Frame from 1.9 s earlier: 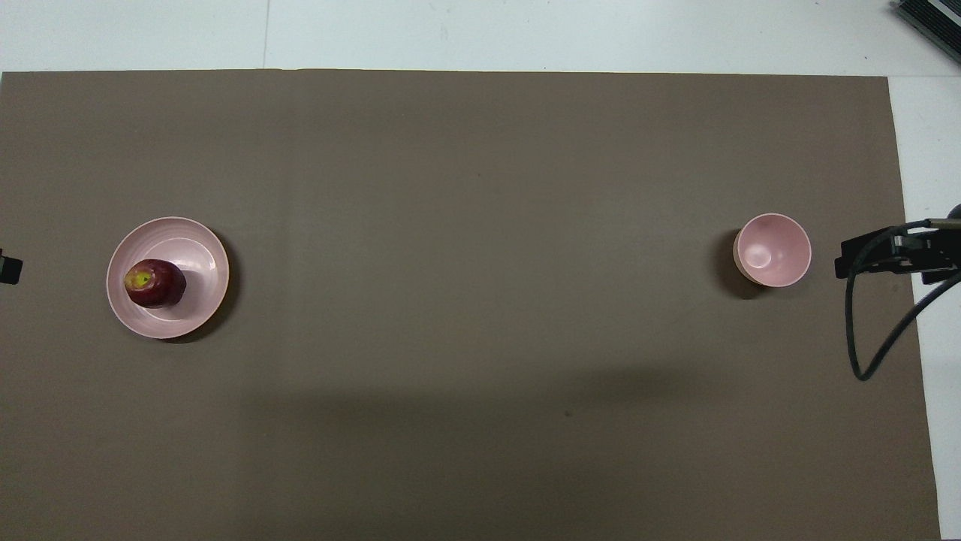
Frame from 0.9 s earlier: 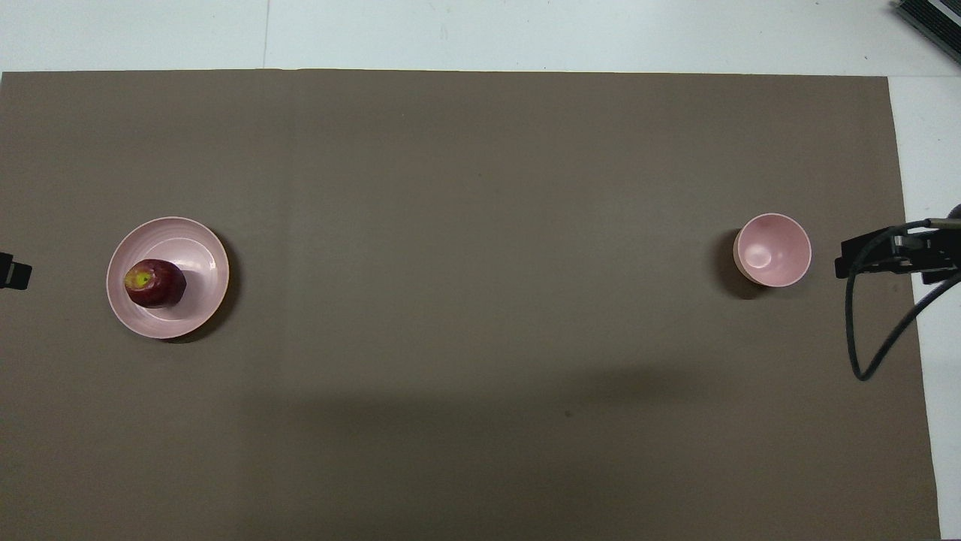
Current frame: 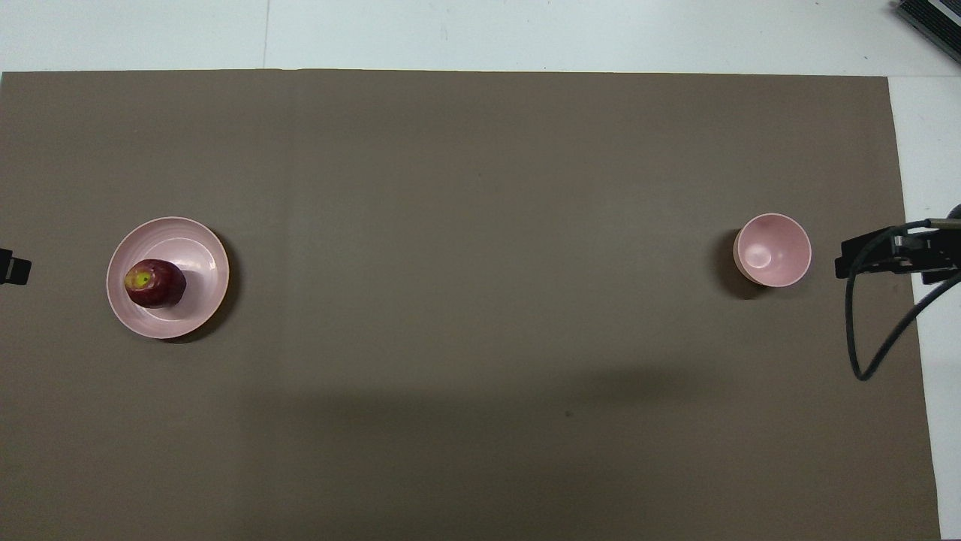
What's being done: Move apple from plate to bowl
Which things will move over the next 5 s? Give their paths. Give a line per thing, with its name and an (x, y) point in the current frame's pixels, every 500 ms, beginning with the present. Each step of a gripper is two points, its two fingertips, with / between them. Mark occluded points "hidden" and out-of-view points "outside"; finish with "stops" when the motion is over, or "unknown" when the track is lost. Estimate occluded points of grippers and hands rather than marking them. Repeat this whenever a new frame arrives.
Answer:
dark red apple: (155, 283) (155, 283) (155, 283) (155, 283) (155, 283) (151, 283) (151, 283) (153, 279) (165, 266) (203, 257) (281, 253)
robot's left gripper: (17, 271)/outside (43, 264)/outside (69, 269)/outside (108, 268)/(43, 257) (151, 268)/(93, 261) (159, 269)/(104, 264) (171, 283)/(121, 280) (170, 281)/(127, 278) (177, 264)/(133, 261) (252, 250)/(214, 250) (353, 252)/(319, 257)
robot's right gripper: (925, 274)/(843, 268) (925, 274)/(843, 268) (925, 274)/(843, 268) (925, 274)/(843, 268) (925, 274)/(843, 268) (925, 274)/(843, 268) (909, 273)/(828, 268) (826, 293)/(753, 271) (744, 303)/(680, 266) (684, 310)/(628, 262) (643, 320)/(597, 264)

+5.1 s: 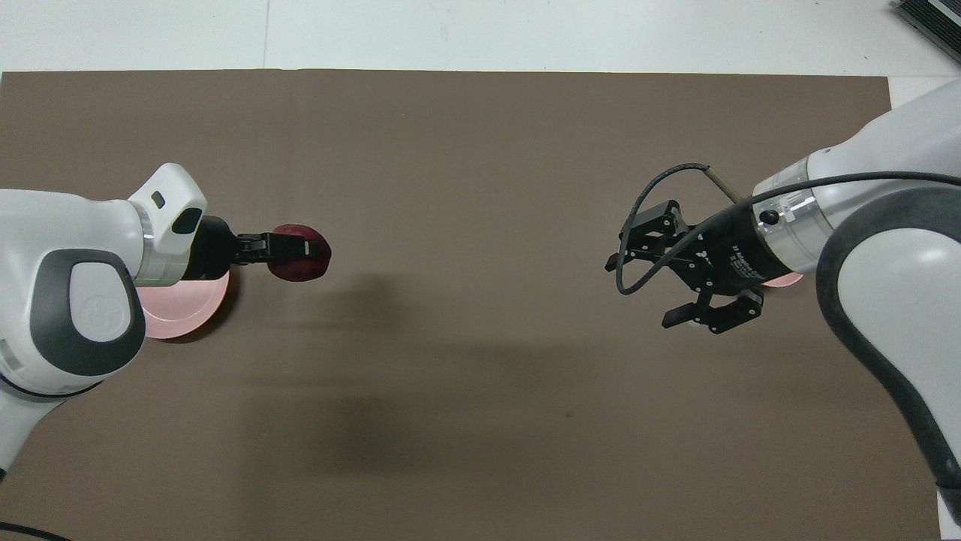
dark red apple: (299, 252) (395, 254) (441, 255) (471, 264) (478, 264) (478, 262) (478, 259) (478, 258) (478, 256) (479, 251) (486, 246)
robot's left gripper: (370, 254)/(335, 259) (423, 245)/(389, 255) (468, 247)/(434, 260) (493, 255)/(457, 269) (492, 251)/(457, 266) (491, 248)/(456, 264) (490, 244)/(456, 260) (490, 243)/(455, 260) (491, 246)/(445, 261) (448, 243)/(399, 253) (349, 257)/(293, 255)
robot's right gripper: (636, 319)/(593, 260) (577, 315)/(553, 248) (526, 301)/(516, 234) (508, 286)/(505, 221) (496, 288)/(495, 222) (475, 294)/(474, 227) (473, 287)/(471, 230) (473, 287)/(472, 230) (473, 283)/(472, 225) (485, 272)/(483, 217) (522, 245)/(518, 192)

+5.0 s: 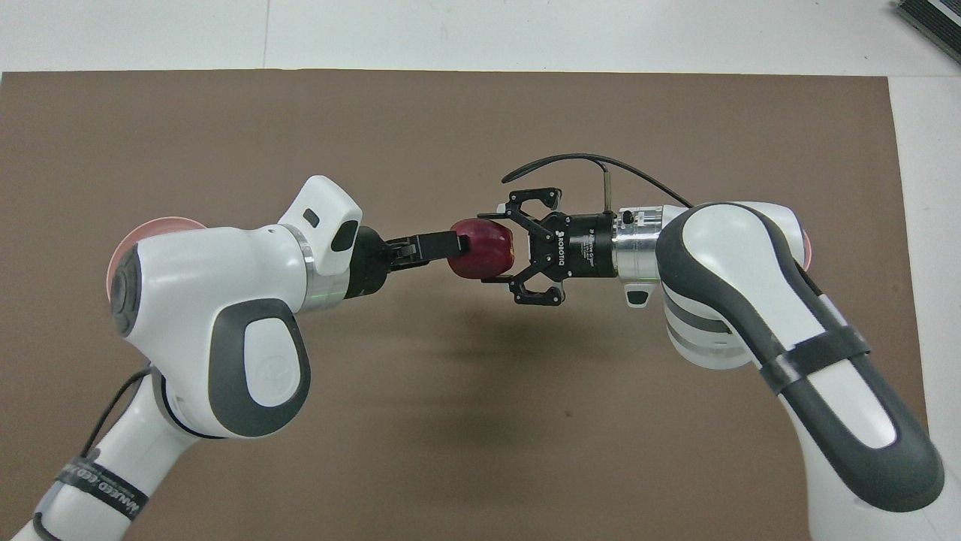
dark red apple: (480, 248) (548, 219) (593, 203) (624, 202) (677, 197) (737, 217) (782, 250) (781, 256) (771, 255) stops
robot's left gripper: (358, 257)/(304, 256) (259, 235)/(192, 229) (195, 225)/(117, 215) (132, 231)/(50, 218) (80, 239)/outside (70, 240)/outside stops
robot's right gripper: (519, 246)/(516, 192) (561, 238)/(543, 191) (613, 215)/(586, 176) (681, 199)/(640, 173) (739, 197)/(695, 174) (785, 223)/(743, 197) (820, 260)/(781, 231) (803, 267)/(768, 237) (805, 258)/(764, 222) (816, 242)/(766, 208) (813, 234)/(750, 218)

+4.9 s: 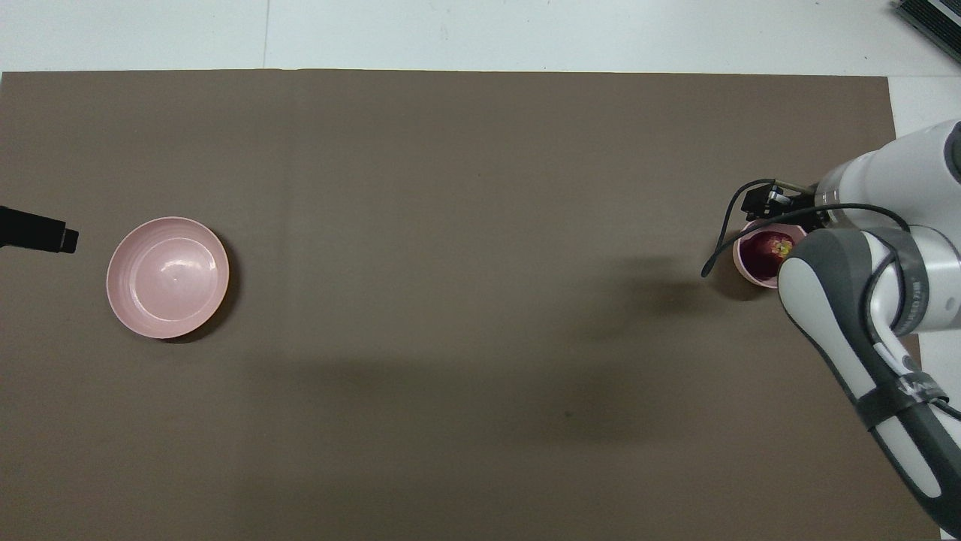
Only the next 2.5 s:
robot's right gripper: (813, 235)/(753, 214) (835, 242)/(766, 235) (882, 277)/(800, 274) (896, 291)/(813, 289) stops

